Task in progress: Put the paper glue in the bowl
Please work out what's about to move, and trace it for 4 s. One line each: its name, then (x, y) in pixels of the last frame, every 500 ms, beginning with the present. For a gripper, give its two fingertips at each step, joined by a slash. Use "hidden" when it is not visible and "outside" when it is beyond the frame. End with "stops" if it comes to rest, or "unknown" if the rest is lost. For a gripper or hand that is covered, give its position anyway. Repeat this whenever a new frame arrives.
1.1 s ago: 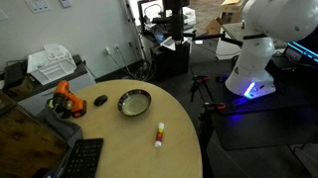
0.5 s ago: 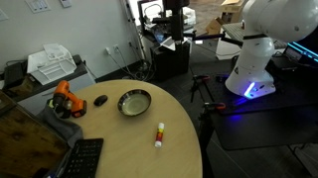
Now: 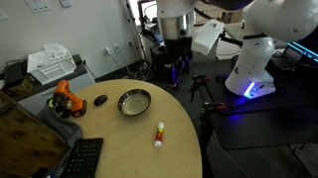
glue stick with red and yellow label: (160, 135) (160, 135) (160, 135) (157, 134) (150, 130) (142, 127) (142, 106) (142, 93) (138, 95)
gripper: (185, 74)/(176, 89) (177, 102)/(161, 112) (167, 119)/(149, 124) (164, 129)/(148, 131) (162, 131)/(154, 131) (153, 128)/(147, 128) (144, 103)/(139, 103) (147, 89)/(142, 88) (141, 92)/(136, 91)

